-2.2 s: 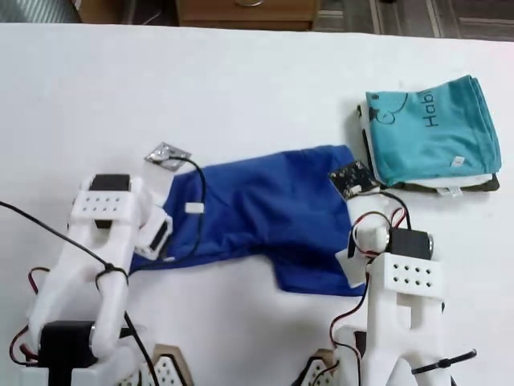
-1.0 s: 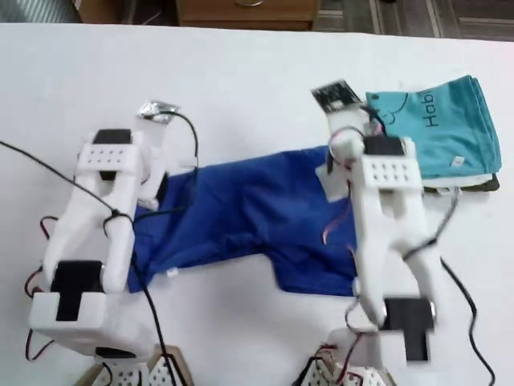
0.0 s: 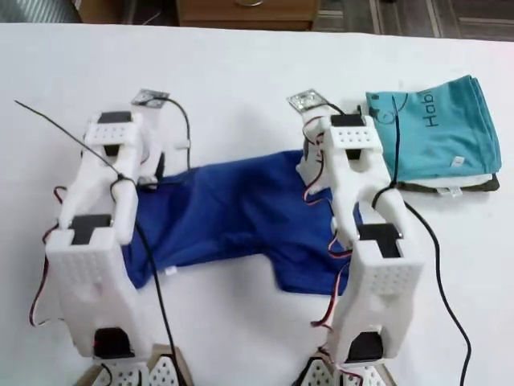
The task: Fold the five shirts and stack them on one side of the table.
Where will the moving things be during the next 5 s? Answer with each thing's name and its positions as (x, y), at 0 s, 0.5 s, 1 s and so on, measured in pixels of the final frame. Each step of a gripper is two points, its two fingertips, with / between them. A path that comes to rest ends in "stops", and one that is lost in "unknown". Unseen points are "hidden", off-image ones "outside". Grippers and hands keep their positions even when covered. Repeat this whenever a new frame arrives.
blue shirt: (248, 216) (244, 211) (240, 207) (236, 203) stops
left gripper: (150, 183)/(144, 182) (143, 174)/(134, 172) (136, 164)/(124, 162) (128, 154)/(114, 153) (127, 176)/(114, 174) (125, 197)/(115, 196) (123, 219)/(115, 217) stops
right gripper: (317, 173)/(324, 169) (317, 170)/(326, 165) (317, 167)/(327, 162) (316, 164)/(328, 158) (308, 187)/(318, 181) (299, 210)/(308, 204) (291, 232)/(299, 227) (278, 241)/(286, 235) (266, 249)/(273, 244) (270, 236)/(277, 231) (271, 228)/(278, 222)

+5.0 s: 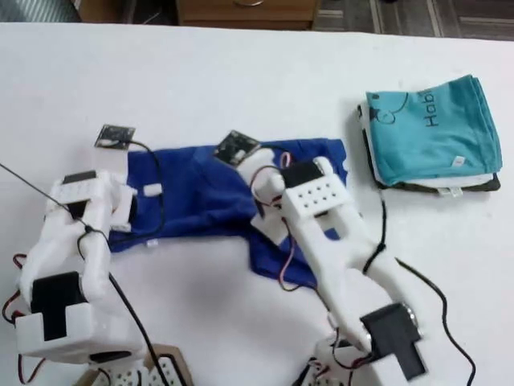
right gripper: (271, 228)/(278, 222) (264, 237)/(271, 232) (259, 246)/(266, 241) (262, 253)/(269, 247) (261, 248)/(269, 242) (262, 246)/(269, 241) (266, 255)/(273, 250) (297, 214)/(304, 209) (323, 175)/(331, 172) (335, 162)/(343, 159) (319, 172)/(327, 168)

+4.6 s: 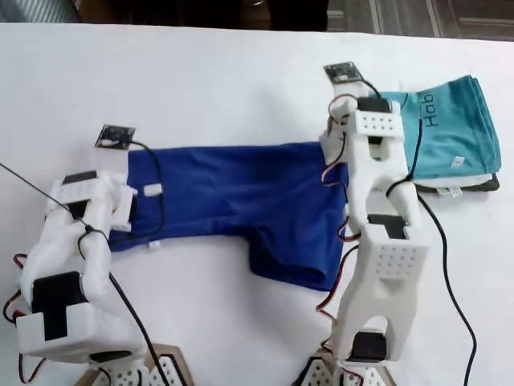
right gripper: (337, 159)/(345, 156) (315, 175)/(323, 170) (321, 257)/(329, 253) (332, 244)/(341, 237) (288, 282)/(296, 267) (282, 285)/(288, 266) (283, 283)/(288, 268) (283, 280)/(288, 270) (282, 280)/(286, 273) (284, 276)/(287, 269) (282, 227)/(286, 221)

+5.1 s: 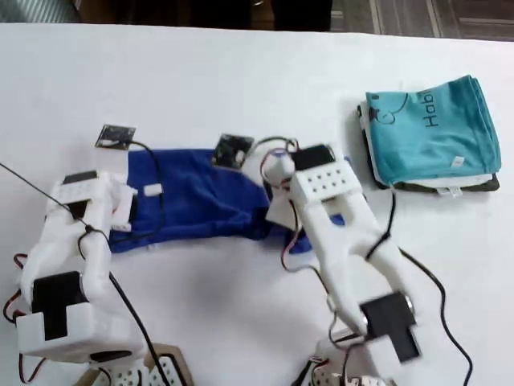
right gripper: (282, 216)/(285, 209) (291, 184)/(295, 178) (300, 153)/(304, 146) (288, 161)/(295, 153) (255, 181)/(261, 175) (276, 171)/(282, 164) (318, 171)/(325, 165) (312, 181)/(318, 175) (276, 193)/(282, 186) (261, 195)/(267, 189) (258, 191)/(264, 185)

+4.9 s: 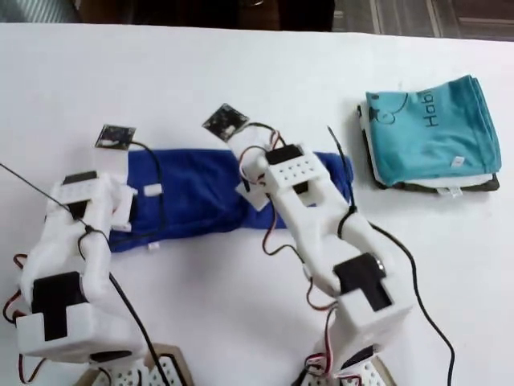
blue shirt: (227, 195) (227, 195) (227, 195) (227, 195) (227, 195) (227, 195) (224, 195) (203, 196) (161, 199) (180, 197) (212, 192)
left gripper: (123, 219)/(115, 217) (123, 219)/(115, 217) (123, 220)/(115, 218) (122, 213)/(111, 212) (120, 203)/(104, 204) (118, 200)/(100, 203) (112, 197)/(99, 200) (88, 198)/(81, 201) (43, 207)/(37, 210) (127, 180)/(120, 181) (217, 171)/(209, 168)
right gripper: (255, 195)/(262, 189) (269, 180)/(276, 173) (317, 233)/(325, 228) (317, 259)/(325, 254) (315, 261)/(323, 256) (313, 261)/(321, 257) (313, 261)/(321, 257) (319, 258)/(327, 254) (333, 249)/(341, 247) stops

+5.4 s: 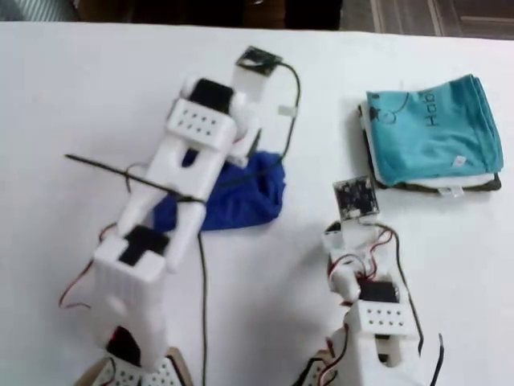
left gripper: (239, 166)/(231, 163) (261, 164)/(252, 160) (261, 155)/(246, 150) (173, 136)/(154, 134) (96, 190)/(78, 192) (92, 266)/(79, 268) (97, 282)/(85, 283) stops
right gripper: (335, 248)/(344, 245) (335, 248)/(344, 245) (335, 248)/(344, 245) (335, 249)/(344, 247) (320, 247)/(329, 243) (274, 212)/(284, 205) (219, 173)/(231, 164) (198, 175)/(219, 160) (201, 186)/(230, 165) (209, 197)/(244, 170) (234, 193)/(269, 163)

